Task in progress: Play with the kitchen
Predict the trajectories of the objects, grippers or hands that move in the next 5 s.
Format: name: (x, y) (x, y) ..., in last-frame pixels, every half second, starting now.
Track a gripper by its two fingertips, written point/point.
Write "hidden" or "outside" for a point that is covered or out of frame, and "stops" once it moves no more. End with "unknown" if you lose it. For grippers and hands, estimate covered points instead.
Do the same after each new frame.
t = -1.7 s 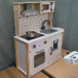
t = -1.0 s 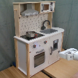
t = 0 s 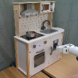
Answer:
white robot gripper: (56, 46)/(63, 44) (55, 45)/(61, 43) (53, 44)/(59, 42) (52, 44)/(58, 41) (50, 43)/(56, 41) (49, 43)/(54, 41) (48, 42)/(53, 40) (45, 42)/(50, 40) (44, 42)/(48, 41) (44, 43)/(47, 41) (44, 42)/(47, 42)

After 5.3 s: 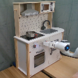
white robot gripper: (44, 42)/(46, 42) (44, 42)/(46, 42) (44, 42)/(46, 43) (44, 41)/(46, 43) (44, 41)/(46, 43) (45, 41)/(46, 44) (45, 41)/(46, 44) (45, 41)/(46, 45) (46, 41)/(47, 46) (46, 42)/(48, 47) (48, 43)/(50, 48)

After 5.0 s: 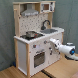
white robot gripper: (48, 43)/(50, 48) (49, 42)/(51, 48) (50, 42)/(53, 47) (51, 41)/(54, 46) (52, 40)/(55, 45) (52, 38)/(55, 42) (52, 36)/(56, 39) (52, 34)/(56, 37) (52, 32)/(56, 34) (53, 30)/(56, 31) (53, 28)/(56, 28)

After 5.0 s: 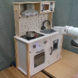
white robot gripper: (53, 28)/(56, 28) (53, 26)/(57, 26) (52, 24)/(56, 23) (51, 22)/(55, 21) (50, 19)/(54, 18) (49, 16)/(53, 16) (49, 13)/(53, 13) (48, 12)/(52, 12) (47, 11)/(51, 11) (46, 10)/(50, 10) (44, 10)/(48, 10)

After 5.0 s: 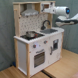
white toy microwave door: (47, 7) (47, 7) (47, 7) (47, 7) (48, 7) (49, 7) (50, 7) stops
white robot gripper: (44, 10)/(48, 10) (42, 10)/(45, 9) (42, 9)/(43, 9) (43, 9)/(44, 9) (44, 9)/(46, 9) (46, 9)/(47, 9) (48, 9)/(49, 9) (48, 9)/(50, 9) (50, 7)/(53, 7) (53, 4)/(56, 4) (55, 2)/(58, 2)

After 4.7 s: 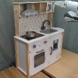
white robot gripper: (54, 3)/(57, 3) (55, 2)/(59, 2) (57, 1)/(60, 0) (58, 0)/(61, 0) (58, 0)/(61, 0) (58, 0)/(61, 0) (58, 0)/(61, 0) (57, 0)/(60, 0) (55, 0)/(58, 0) (53, 0)/(56, 0) (51, 0)/(54, 0)

